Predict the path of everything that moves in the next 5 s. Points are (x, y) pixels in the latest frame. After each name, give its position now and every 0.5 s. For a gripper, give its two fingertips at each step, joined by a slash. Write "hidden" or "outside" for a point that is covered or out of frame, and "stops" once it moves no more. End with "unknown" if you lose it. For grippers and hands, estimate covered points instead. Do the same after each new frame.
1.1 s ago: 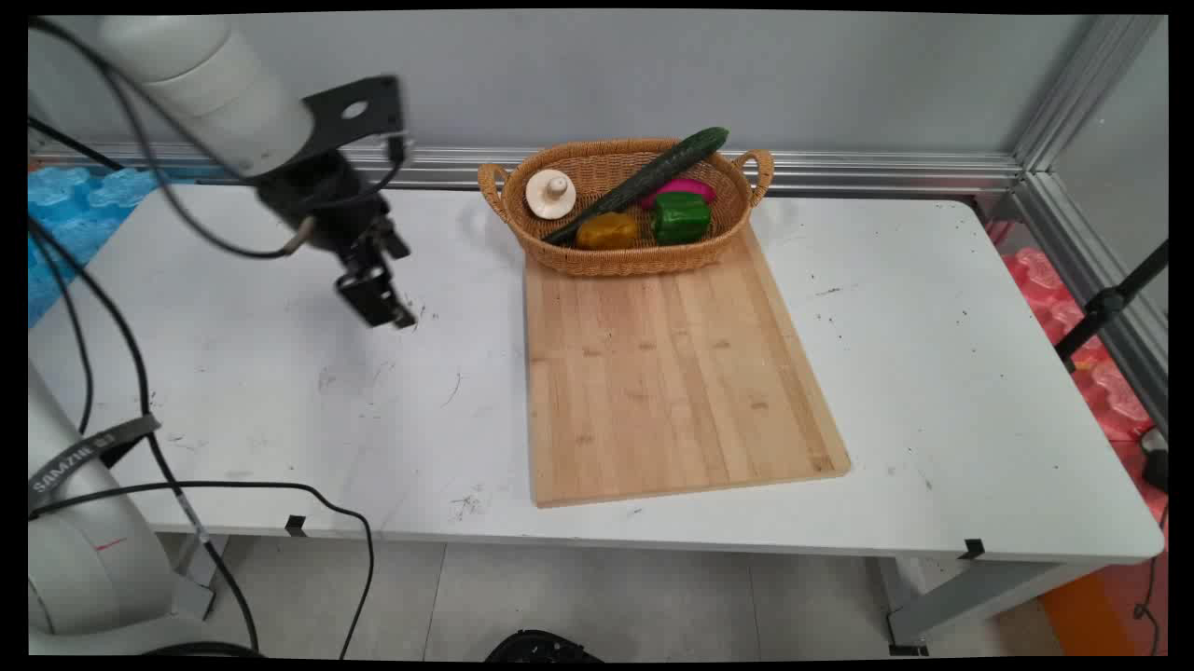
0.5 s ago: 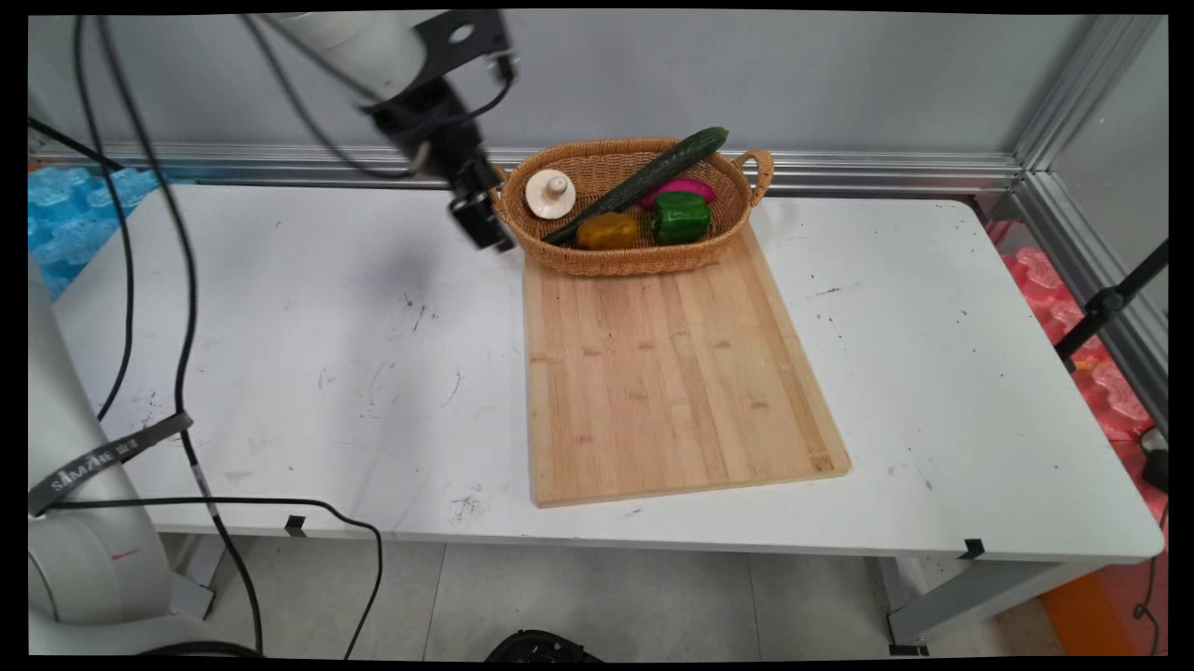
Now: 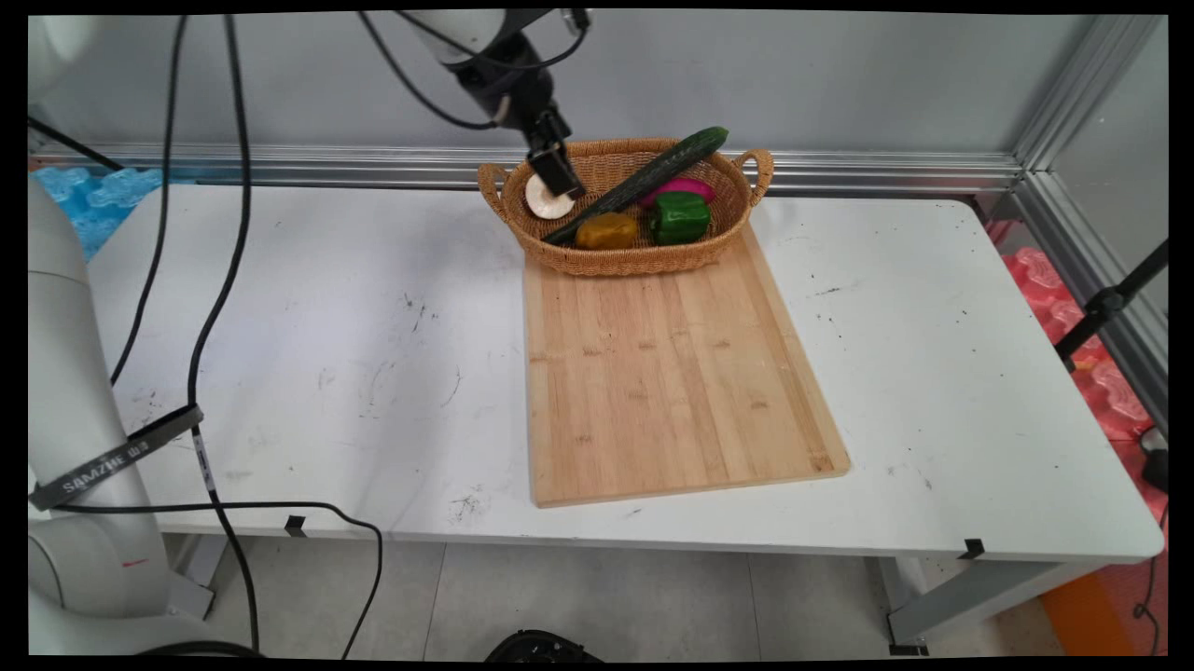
yellow bell pepper: (608, 231) (608, 231) (608, 231) (608, 231) (608, 231) (610, 230) (618, 216) (646, 191) (692, 181) (705, 242) (719, 303)
black robot gripper: (575, 192)/(565, 134) (601, 190)/(592, 138) (607, 207)/(595, 157) (611, 225)/(597, 177) (615, 240)/(600, 196) (621, 243)/(607, 208) (630, 228)/(619, 200) (660, 200)/(648, 172) (709, 191)/(696, 161) (721, 256)/(708, 224) (733, 321)/(721, 287)

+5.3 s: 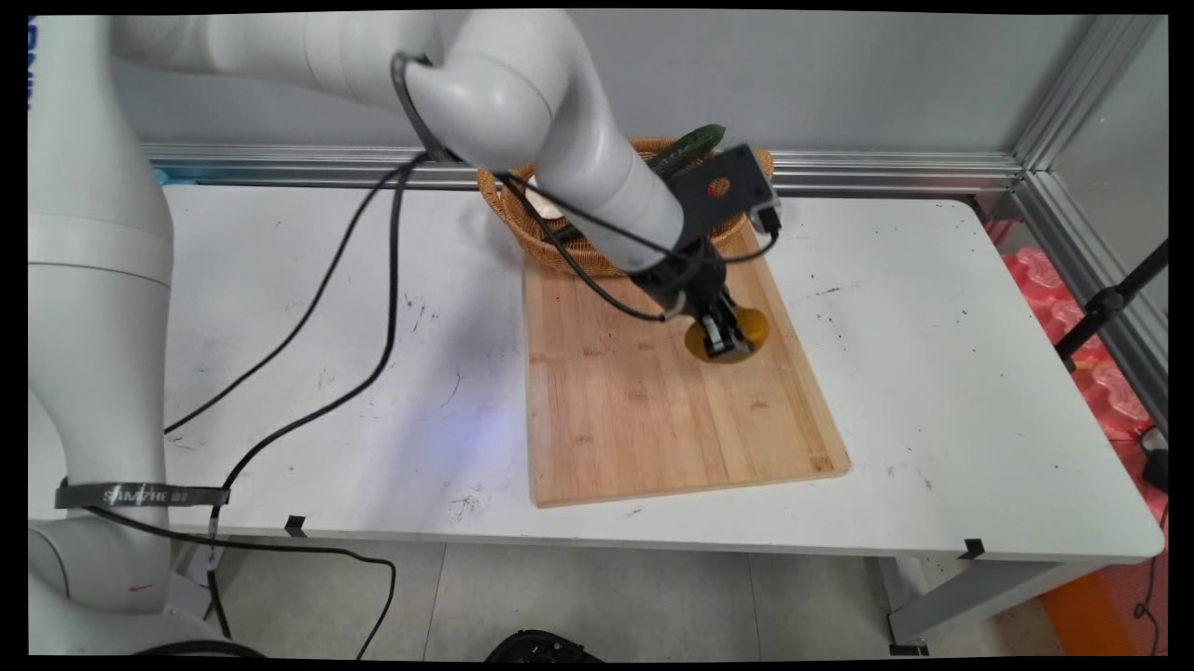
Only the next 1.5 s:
yellow bell pepper: (726, 335) (740, 358) (754, 380) (763, 395)
black robot gripper: (739, 356)/(728, 321) (753, 383)/(740, 339) (767, 411)/(753, 358) (776, 429)/(761, 371)

